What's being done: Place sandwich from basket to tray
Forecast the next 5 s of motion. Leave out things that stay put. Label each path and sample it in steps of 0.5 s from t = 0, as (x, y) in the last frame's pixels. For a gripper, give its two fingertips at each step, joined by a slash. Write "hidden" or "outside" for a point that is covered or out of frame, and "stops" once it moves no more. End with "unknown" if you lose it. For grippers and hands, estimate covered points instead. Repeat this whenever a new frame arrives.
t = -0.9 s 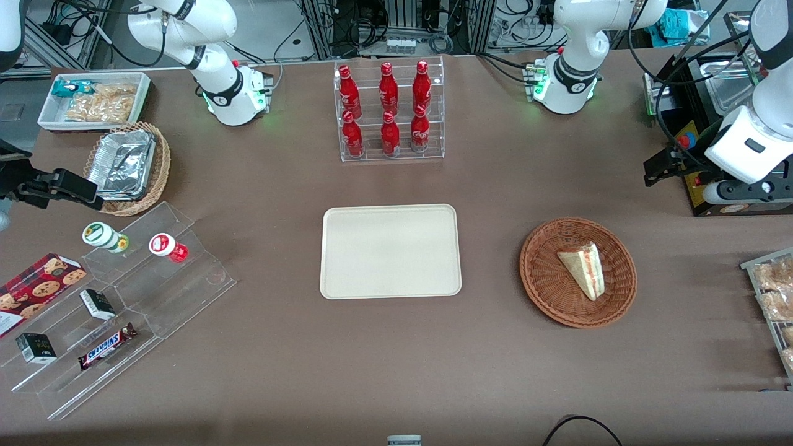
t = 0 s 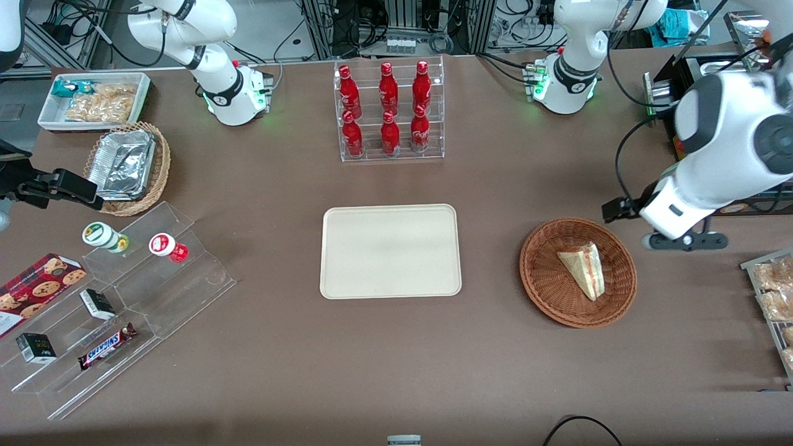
wrapped triangular sandwich: (584, 269) (584, 269) (584, 269) (584, 269) (578, 267) (541, 268) (467, 268) (404, 260) (389, 251) stops
gripper: (608, 218)/(651, 218) (586, 245)/(622, 238) (584, 257)/(610, 237) (577, 267)/(599, 246) (581, 260)/(590, 253) (548, 258)/(553, 256) (463, 255)/(469, 254) (402, 245)/(407, 244) (388, 238)/(393, 238) (385, 241)/(398, 239) (381, 238)/(416, 230)

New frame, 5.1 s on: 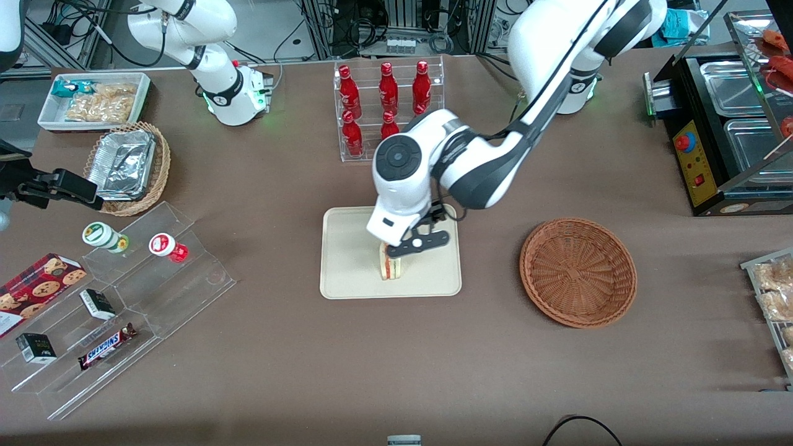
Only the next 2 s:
gripper: (395, 236)/(432, 226) (474, 244)/(511, 233) (546, 213)/(587, 206) (609, 178)/(654, 177) (661, 166)/(710, 168)

